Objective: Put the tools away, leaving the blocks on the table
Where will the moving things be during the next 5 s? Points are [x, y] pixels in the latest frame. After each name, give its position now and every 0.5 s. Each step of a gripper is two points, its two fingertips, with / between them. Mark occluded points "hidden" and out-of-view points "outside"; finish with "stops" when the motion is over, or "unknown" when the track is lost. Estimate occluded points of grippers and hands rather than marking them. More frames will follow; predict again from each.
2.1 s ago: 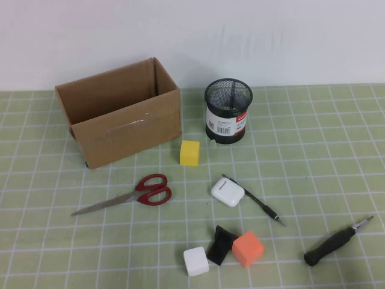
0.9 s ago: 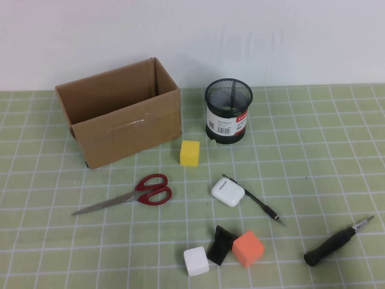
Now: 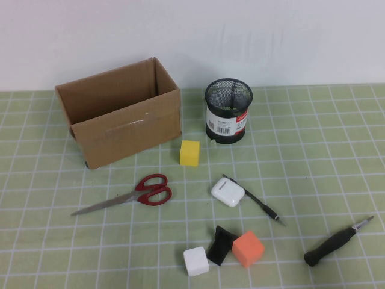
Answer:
black-handled screwdriver: [337, 241] [337, 241] [337, 241] [337, 241] [337, 241] [339, 240] [340, 238] [323, 185] [293, 97] [261, 56] [240, 56]
robot's right gripper: outside outside outside outside [366, 216]/outside [329, 222]/[352, 235] [334, 234]/[351, 243] [329, 214]/[338, 219] [281, 99]/[290, 99] [260, 41]/[269, 39] [234, 54]/[242, 51]

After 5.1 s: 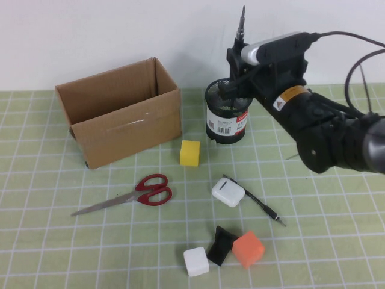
black-handled screwdriver: [236, 57] [230, 75] [231, 93] [232, 99] stops
thin black precision screwdriver: [255, 200] [255, 200] [255, 200] [255, 201] [255, 201] [255, 202] [257, 178] [252, 124] [229, 79] [217, 81] [219, 98]
robot's right gripper: [230, 54]/[239, 51] [221, 76]/[229, 73] [223, 82]/[236, 76] [257, 165]/[270, 158] [264, 211]/[276, 203] [259, 221]/[270, 213] [266, 212]/[268, 211] [254, 117]/[256, 116] [225, 61]/[227, 60] [221, 92]/[225, 90] [219, 92]/[228, 89]

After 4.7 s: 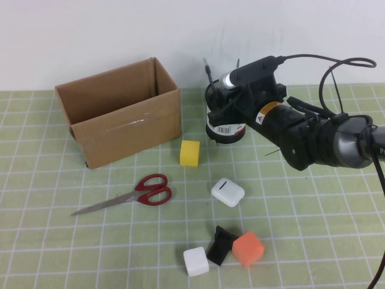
thin black precision screwdriver: [215, 95] [222, 100] stops
robot's right gripper: [219, 92]/[227, 89] [226, 86]/[235, 82] [278, 102]/[278, 102] [333, 121]/[333, 121] [357, 111]/[357, 111] outside outside outside stops

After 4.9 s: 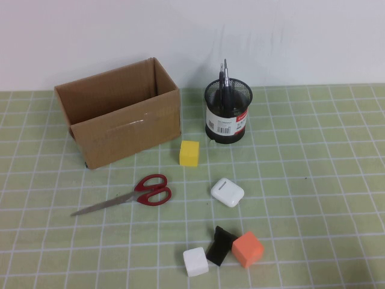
red-handled scissors: [128, 196] [128, 196] [128, 196] [128, 196] [128, 196] [128, 196] [128, 196] [129, 198] [135, 155] [128, 107] [123, 73]
robot's left gripper: outside outside [23, 188]/[23, 188] [109, 187]/[110, 188] [116, 190]/[124, 206] [119, 194]/[127, 209] [121, 197]/[127, 207] [125, 199]/[126, 203] [130, 157]/[132, 161] [130, 71]/[132, 76] [115, 72]/[118, 76]

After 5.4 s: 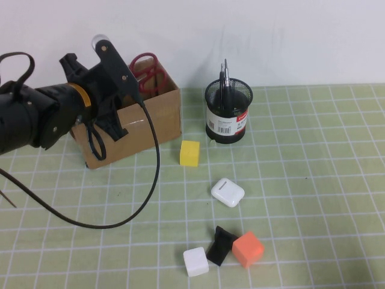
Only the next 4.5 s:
robot's left gripper: [117, 89]/[120, 93] [115, 91]/[120, 99] [99, 51]/[107, 60] outside outside outside outside [7, 278]/[7, 278] stops

